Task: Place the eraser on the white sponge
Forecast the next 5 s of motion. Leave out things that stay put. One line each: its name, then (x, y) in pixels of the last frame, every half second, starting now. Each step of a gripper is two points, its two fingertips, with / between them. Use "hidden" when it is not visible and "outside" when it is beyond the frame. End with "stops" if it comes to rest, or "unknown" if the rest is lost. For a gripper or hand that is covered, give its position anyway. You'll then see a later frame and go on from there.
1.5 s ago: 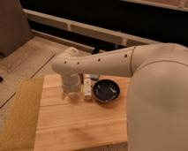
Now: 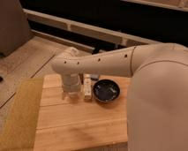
robot's right gripper: (65, 99)/(84, 97) (65, 99)/(84, 97) (65, 100)/(84, 97) (65, 93)/(83, 90) (70, 79)/(86, 77) (73, 75)/(89, 73) (75, 73)/(90, 69) (71, 68)/(85, 63) (77, 69)/(90, 65) (76, 73)/(89, 69) (75, 75)/(88, 71)

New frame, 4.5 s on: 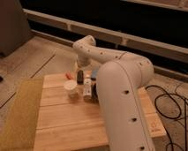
dark rectangular eraser: (80, 77) (80, 77) (80, 77) (80, 77) (80, 77) (80, 77) (81, 77) (81, 77) (83, 70) (90, 64) (93, 67)
robot's right gripper: (76, 73)/(89, 69) (75, 75)/(88, 71) (74, 78)/(86, 73) (72, 79)/(84, 75) (74, 79)/(86, 76) (75, 80)/(87, 77) (78, 80)/(84, 78) (81, 78)/(82, 77) (84, 71)/(85, 71) (92, 66)/(92, 65) (95, 67)/(96, 67)

